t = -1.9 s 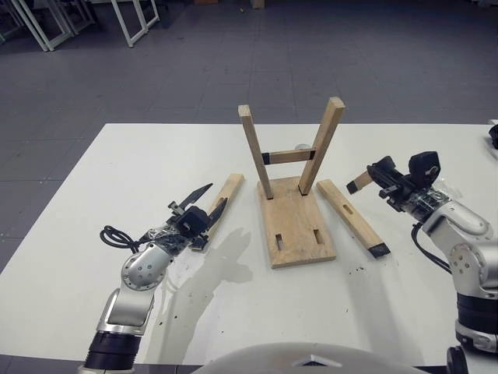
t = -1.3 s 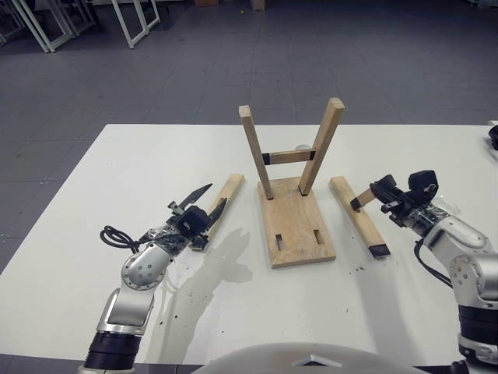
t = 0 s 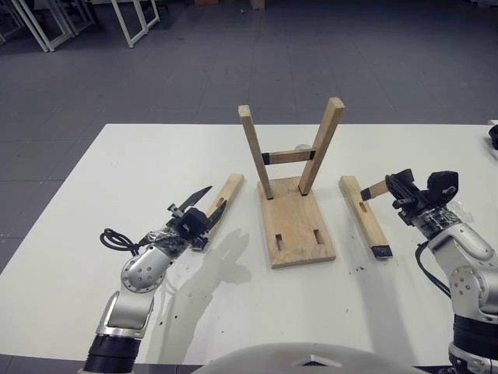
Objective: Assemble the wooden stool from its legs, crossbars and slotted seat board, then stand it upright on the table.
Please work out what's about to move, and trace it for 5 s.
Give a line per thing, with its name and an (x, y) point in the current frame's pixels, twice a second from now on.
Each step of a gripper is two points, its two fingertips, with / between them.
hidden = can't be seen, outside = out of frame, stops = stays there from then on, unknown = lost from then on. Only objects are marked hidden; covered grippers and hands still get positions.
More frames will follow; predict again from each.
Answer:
slotted wooden leg: (365, 216) (366, 217) (377, 211) (377, 211) (355, 218) (347, 221) (349, 219) (353, 217) (348, 207) (306, 165) (265, 122)
short wooden crossbar with black ends: (382, 187) (379, 199) (384, 185) (384, 184) (364, 190) (354, 192) (356, 192) (360, 191) (360, 180) (345, 132) (330, 83)
left gripper: (212, 185)/(226, 199) (212, 186)/(226, 200) (216, 188)/(231, 200) (214, 190)/(229, 203) (214, 190)/(229, 203) (212, 194)/(227, 206) (211, 197)/(227, 209) (212, 197)/(228, 210) (218, 192)/(234, 203) (244, 162)/(260, 167) (270, 131)/(286, 131)
right gripper: (385, 178)/(391, 175) (377, 192)/(384, 189) (381, 175)/(390, 164) (404, 34)/(423, 28) (396, 114)/(407, 109) (367, 187)/(374, 183) (351, 219)/(361, 215) (352, 228)/(366, 223) (348, 230)/(366, 225) (324, 208)/(338, 198) (299, 187)/(311, 171)

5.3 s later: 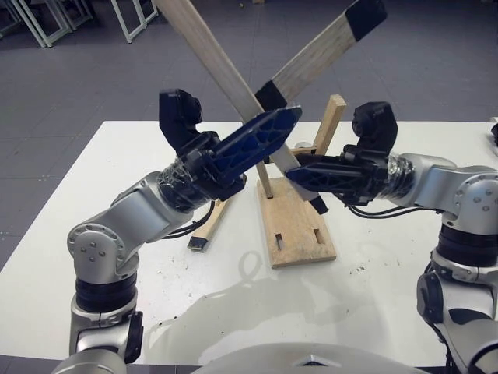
wooden stool seat with two fixed legs: (294, 195) (294, 195) (294, 195) (292, 191) (288, 185) (288, 185) (278, 179) (270, 174) (268, 171) (261, 167) (261, 167)
slotted wooden leg: (240, 97) (235, 129) (240, 163) (248, 182) (254, 188) (253, 185) (253, 183) (258, 186) (268, 194) (265, 188) (265, 188)
short wooden crossbar with black ends: (321, 54) (308, 87) (298, 132) (295, 166) (296, 180) (295, 178) (294, 181) (296, 183) (303, 184) (297, 174) (298, 174)
left gripper: (286, 113)/(302, 109) (275, 143)/(291, 146) (266, 169)/(282, 180) (264, 184)/(279, 199) (266, 191)/(279, 205) (263, 188)/(277, 203) (263, 186)/(274, 203) (266, 187)/(276, 204) (274, 192)/(285, 207) (265, 178)/(275, 206) (226, 31)/(259, 40)
right gripper: (285, 174)/(295, 155) (283, 197)/(290, 177) (309, 221)/(310, 202) (328, 244)/(328, 226) (330, 259)/(331, 242) (328, 264)/(331, 247) (328, 269)/(331, 252) stops

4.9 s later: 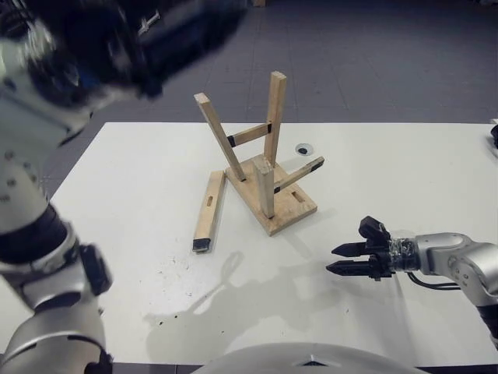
slotted wooden leg: (209, 211) (208, 212) (207, 211) (207, 211) (207, 211) (113, 120) (216, 34) (267, 65) (281, 83) (299, 94) (320, 77)
left gripper: (210, 0)/(247, 6) (289, 157)/(303, 176) (251, 88)/(270, 112) (186, 209)/(210, 210) (191, 227)/(215, 226) (112, 157)/(136, 149) (198, 94)/(226, 98) (248, 130)/(266, 146) (251, 144)/(266, 165) (254, 151)/(265, 175) (231, 142)/(237, 163)
right gripper: (326, 267)/(331, 252) (323, 267)/(328, 251) (324, 266)/(329, 250) (313, 226)/(323, 213) (310, 228)/(319, 216) (313, 181)/(322, 169) (293, 105)/(300, 111) (272, 97)/(276, 100) (266, 130)/(272, 116) (260, 147)/(256, 133) (282, 119)/(280, 110)

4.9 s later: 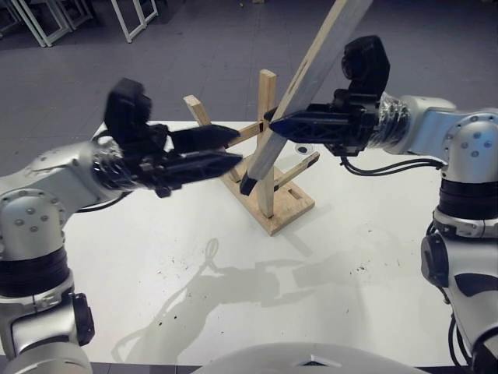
wooden stool seat with two fixed legs: (258, 167) (258, 167) (254, 168) (251, 169) (252, 169) (254, 170) (254, 170) (256, 165) (258, 160) (257, 154) (279, 143)
slotted wooden leg: (264, 186) (264, 186) (237, 184) (209, 181) (205, 180) (207, 181) (208, 178) (209, 170) (210, 162) (208, 157) (227, 139)
short wooden crossbar with black ends: (296, 172) (296, 172) (273, 179) (251, 186) (248, 188) (249, 189) (249, 187) (248, 181) (248, 175) (244, 170) (257, 154)
slotted wooden leg: (305, 83) (379, 53) (348, 109) (317, 165) (306, 170) (297, 180) (293, 181) (288, 177) (283, 173) (278, 168) (286, 153)
left gripper: (240, 134)/(244, 157) (194, 175)/(211, 184) (197, 177)/(215, 191) (200, 180)/(219, 197) (202, 180)/(220, 198) (193, 172)/(211, 192) (190, 157)/(207, 179) (218, 150)/(233, 173) (246, 142)/(259, 167) (254, 136)/(267, 163) (196, 0)/(244, 19)
right gripper: (269, 125)/(264, 115) (335, 93)/(346, 90) (312, 144)/(320, 137) (288, 196)/(294, 184) (280, 199)/(287, 183) (274, 207)/(284, 189) (271, 208)/(280, 188) (268, 203)/(277, 184) (266, 198)/(274, 180) (264, 192)/(272, 175) (273, 178)/(282, 160)

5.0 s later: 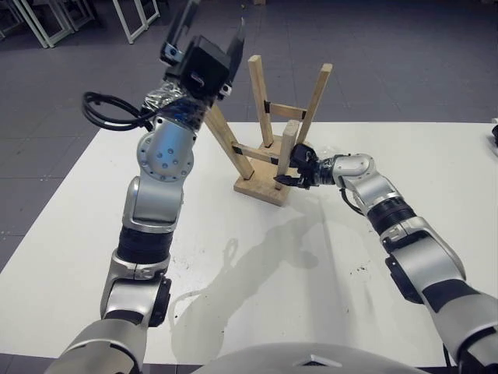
wooden stool seat with two fixed legs: (279, 143) (280, 139) (281, 139) (281, 138) (283, 147) (284, 166) (282, 173) stops
slotted wooden leg: (227, 139) (230, 134) (229, 132) (229, 130) (223, 132) (212, 141) (207, 150) (206, 147) (209, 143) (212, 138) (212, 138)
short wooden crossbar with black ends: (257, 154) (259, 151) (258, 150) (257, 148) (247, 150) (231, 163) (225, 173) (221, 171) (218, 167) (218, 161) (218, 161)
slotted wooden leg: (286, 153) (290, 152) (288, 151) (285, 151) (270, 159) (247, 180) (239, 192) (227, 194) (217, 190) (212, 184) (212, 184)
left gripper: (196, 0)/(244, 19) (167, 18)/(207, 45) (181, 52)/(215, 74) (195, 87)/(223, 103) (208, 122)/(230, 138) (211, 158)/(226, 178) (209, 177)/(222, 198) (223, 170)/(234, 190) (216, 171)/(227, 190) (208, 166)/(221, 188) (212, 179)/(223, 192)
right gripper: (273, 178)/(282, 160) (317, 182)/(328, 161) (309, 151)/(323, 131) (301, 120)/(319, 101) (279, 123)/(295, 102) (250, 159)/(261, 133) (256, 163)/(266, 135) (287, 165)/(293, 133) (332, 132)/(335, 100) (312, 175)/(321, 146) (306, 182)/(313, 166)

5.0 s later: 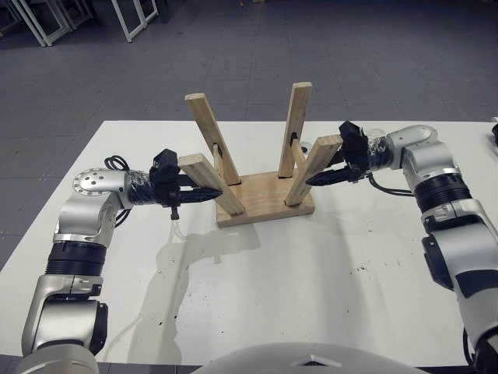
wooden stool seat with two fixed legs: (283, 173) (290, 197) (287, 210) (284, 212) (284, 212) (284, 212) (285, 207) (269, 169) (266, 123) (271, 125) (271, 126)
slotted wooden leg: (212, 138) (227, 168) (240, 191) (244, 198) (244, 198) (244, 198) (244, 198) (216, 153) (228, 126) (236, 128) (236, 129)
short wooden crossbar with black ends: (218, 161) (226, 174) (239, 181) (246, 183) (246, 183) (246, 183) (244, 183) (219, 176) (225, 144) (231, 147) (231, 147)
slotted wooden leg: (212, 184) (217, 176) (230, 166) (238, 161) (238, 161) (238, 161) (238, 162) (223, 200) (221, 168) (226, 167) (226, 168)
left gripper: (212, 179)/(223, 192) (220, 169)/(227, 171) (215, 155)/(214, 147) (197, 161)/(198, 154) (192, 196)/(197, 205) (207, 206)/(213, 228) (223, 216)/(231, 231) (208, 162)/(214, 157) (210, 123)/(206, 94) (209, 133)/(212, 93) (169, 126)/(206, 108)
right gripper: (306, 182)/(313, 166) (310, 163)/(315, 161) (308, 149)/(311, 155) (332, 146)/(333, 157) (352, 198)/(353, 191) (335, 260)/(335, 226) (316, 247)/(323, 228) (339, 165)/(342, 168) (310, 100)/(316, 123) (310, 102)/(324, 137) (322, 122)/(353, 134)

